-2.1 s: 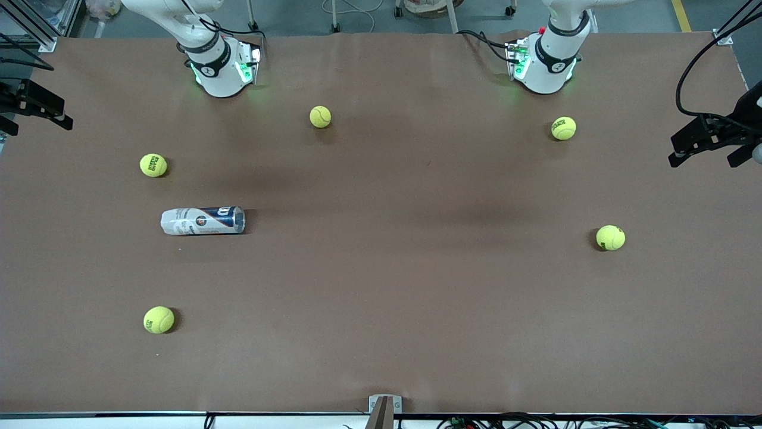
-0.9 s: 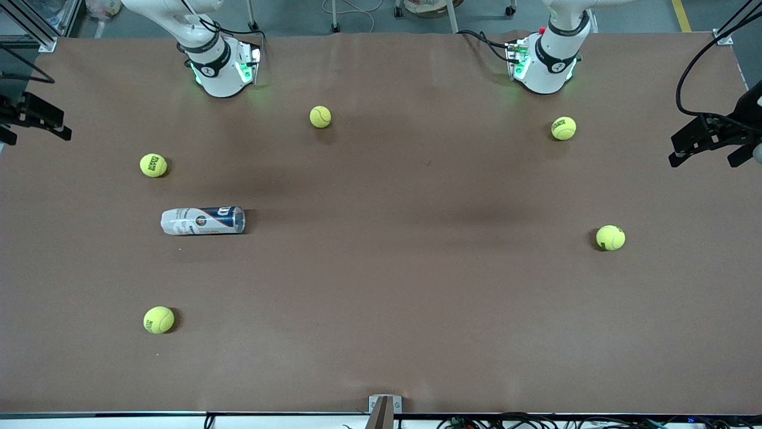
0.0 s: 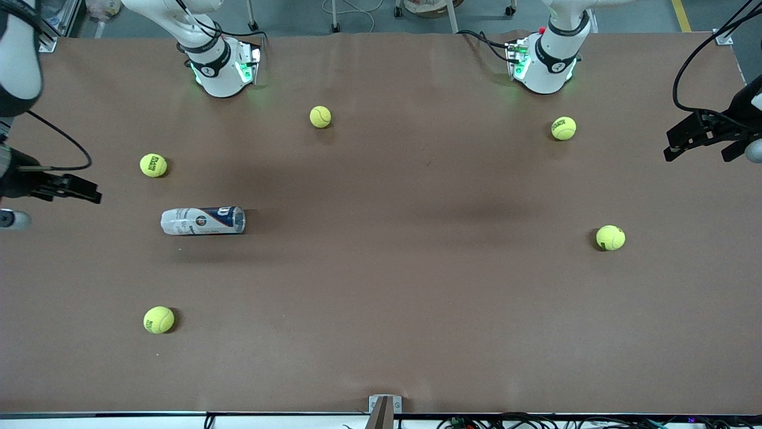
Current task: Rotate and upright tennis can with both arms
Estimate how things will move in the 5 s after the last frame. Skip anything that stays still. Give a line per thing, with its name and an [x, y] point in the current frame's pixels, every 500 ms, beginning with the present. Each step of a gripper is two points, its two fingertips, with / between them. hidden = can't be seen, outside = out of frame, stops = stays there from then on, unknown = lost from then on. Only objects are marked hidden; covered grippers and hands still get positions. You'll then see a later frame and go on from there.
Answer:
white and blue tennis ball can: [204, 220] [204, 220] [204, 220] [204, 220] [204, 221] [204, 221] [204, 222] [203, 224] [209, 225] [230, 223] [283, 225]
robot's right gripper: [57, 198]/[100, 200] [100, 196]/[133, 214] [120, 182]/[134, 216] [133, 191]/[134, 225] [165, 198]/[163, 230] [192, 202]/[189, 233] [198, 210]/[194, 240] [201, 213]/[198, 241] [208, 218]/[207, 238] [227, 217]/[226, 236] [284, 221]/[282, 242]

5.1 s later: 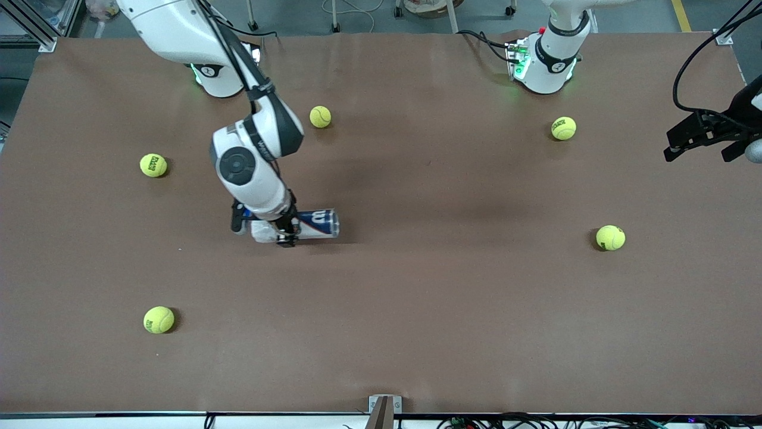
white and blue tennis ball can: [295, 225] [360, 223] [391, 219] [403, 221] stops
robot's left gripper: [669, 157]/[722, 157] [669, 157]/[722, 157] [669, 157]/[722, 157] [669, 157]/[722, 157] [669, 157]/[722, 157] [663, 159]/[715, 160] [578, 180]/[619, 184] [508, 201]/[538, 201] [460, 217]/[478, 214] [440, 220]/[452, 221] [431, 218]/[439, 219]
robot's right gripper: [296, 219]/[296, 240] [357, 217]/[359, 237] [392, 211]/[394, 231] [401, 215]/[403, 234] [402, 213]/[406, 238] [402, 210]/[406, 238] [406, 199]/[410, 228] [378, 201]/[388, 233] [302, 216]/[324, 245] [216, 226]/[249, 246] [125, 231]/[166, 236]

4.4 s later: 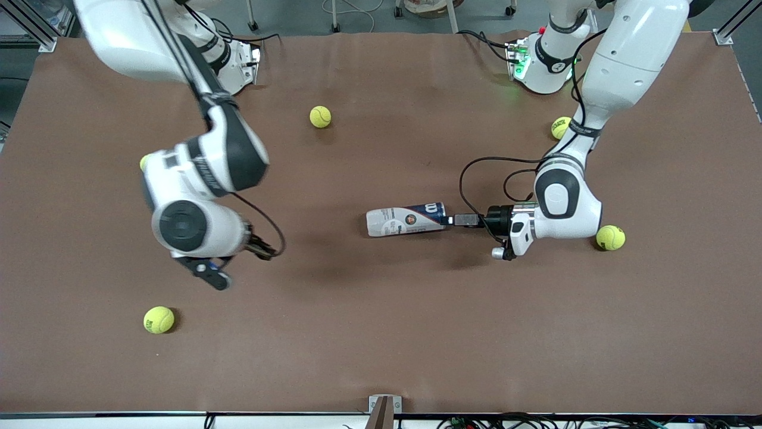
white and blue tennis ball can: [406, 219] [405, 221] [405, 222] [411, 232] [429, 232] [423, 219] [401, 209] [386, 201] [377, 205] [374, 204] [371, 204]
robot's left gripper: [441, 222]/[453, 223] [433, 218]/[442, 219] [430, 220]/[434, 220] [436, 234]/[436, 234] [448, 234]/[450, 234] [427, 216]/[428, 216] [390, 201]/[392, 200] [370, 192]/[373, 192] [361, 193]/[368, 192] [351, 195]/[371, 192] [345, 197]/[374, 192]
robot's right gripper: [237, 226]/[268, 248] [139, 230]/[178, 237] [61, 225]/[105, 226] [23, 211]/[71, 211] [33, 198]/[81, 197] [38, 192]/[86, 189] [27, 190]/[77, 185] [21, 166]/[72, 161] [15, 150]/[67, 146] [6, 142]/[60, 138] [11, 142]/[64, 137]

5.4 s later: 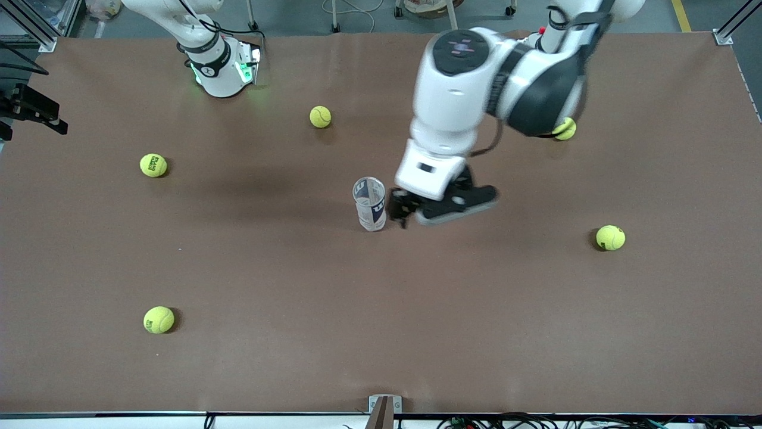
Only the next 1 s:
robot's left gripper: [402, 224]/[444, 213] [526, 240]/[572, 227] [646, 207]/[694, 200]

